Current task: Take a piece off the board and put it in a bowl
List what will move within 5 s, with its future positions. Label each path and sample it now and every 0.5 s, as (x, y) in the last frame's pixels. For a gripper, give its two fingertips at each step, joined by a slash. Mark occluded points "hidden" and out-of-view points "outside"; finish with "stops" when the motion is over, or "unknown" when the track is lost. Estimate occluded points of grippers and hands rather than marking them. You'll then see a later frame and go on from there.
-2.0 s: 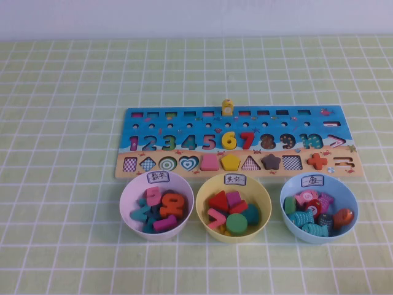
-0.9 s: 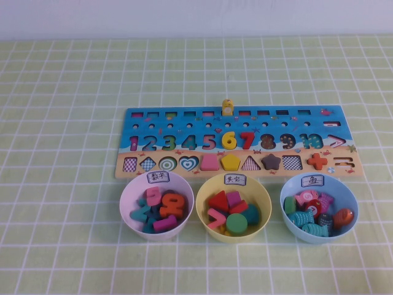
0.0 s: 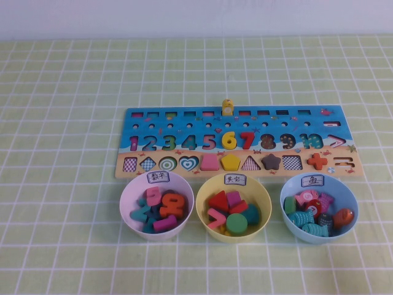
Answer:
robot's right gripper: outside outside (378, 115)/(378, 115) (293, 113)/(294, 111) (256, 145)/(256, 115) (244, 148)/(245, 119) (245, 150)/(246, 121) (246, 149)/(248, 127) (246, 150)/(248, 130) (246, 144)/(247, 140) (247, 144)/(248, 139)

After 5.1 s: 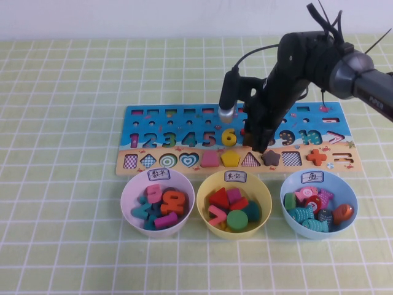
red number 7 piece: (247, 136) (247, 136) (247, 136) (247, 136) (247, 136) (245, 134) (243, 133) (242, 132) stops
blue wooden puzzle board: (238, 139) (238, 139) (238, 139) (238, 139) (238, 139) (235, 138) (230, 138) (228, 138) stops
pink bowl of numbers: (158, 203) (158, 203) (158, 203) (158, 203) (158, 203) (158, 203) (159, 209) (159, 218) stops
robot's right gripper: (247, 143)/(248, 135) (238, 118)/(254, 112) (245, 128)/(264, 125) (243, 137)/(261, 134) (241, 141)/(259, 139) (244, 140)/(254, 139) (243, 133)/(248, 132) stops

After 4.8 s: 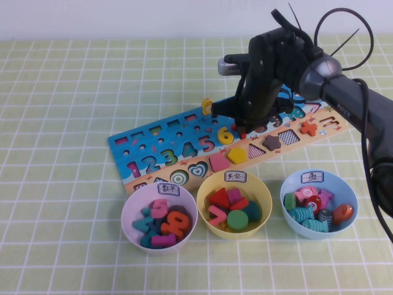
red number 7 piece: (240, 131) (240, 130) (241, 112) (208, 157) (178, 197) (167, 220) stops
robot's right gripper: (241, 130)/(246, 130) (241, 129)/(245, 129) (244, 114)/(248, 114) (222, 128)/(227, 126) (171, 196)/(174, 194) (153, 209)/(175, 193) (200, 167)/(200, 167) (291, 228)/(291, 228) (355, 222)/(355, 222) outside outside

